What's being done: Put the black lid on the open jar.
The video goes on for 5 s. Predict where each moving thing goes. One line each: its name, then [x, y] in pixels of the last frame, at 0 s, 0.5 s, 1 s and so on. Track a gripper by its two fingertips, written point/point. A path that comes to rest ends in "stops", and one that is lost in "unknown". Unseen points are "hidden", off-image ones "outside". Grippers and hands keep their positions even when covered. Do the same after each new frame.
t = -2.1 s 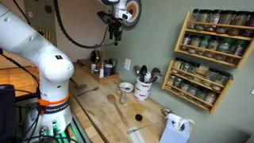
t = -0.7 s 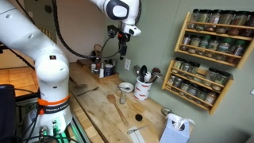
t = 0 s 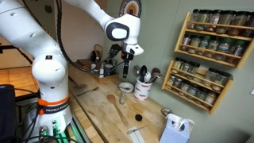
gripper: [125, 78]/[125, 70] [131, 89]/[132, 81] [130, 100]/[133, 92] [133, 107]/[136, 99] [136, 109]/[140, 101] [135, 115]/[140, 107] [135, 115]/[139, 107] [135, 118]/[140, 110] [137, 121]/[141, 112] [138, 123]/[141, 116] [139, 121]/[141, 116]

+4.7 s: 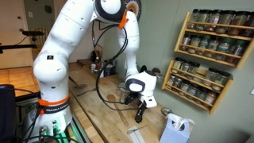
black round lid: [139, 118] [135, 114] [131, 106] [125, 92] [122, 86] [122, 87] [123, 91] stops
gripper: [138, 122]/[140, 117] [138, 120]/[140, 115] [131, 109]/[131, 104] [126, 93]/[125, 89] [122, 88]/[121, 84] [124, 90]/[123, 86] [124, 94]/[124, 90] stops

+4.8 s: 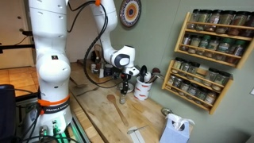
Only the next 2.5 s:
gripper: [125, 94]/[124, 90] [126, 95]/[125, 91] [125, 96]/[124, 90] [124, 94]/[123, 87] [120, 84]/[116, 78] [114, 75]/[106, 70]

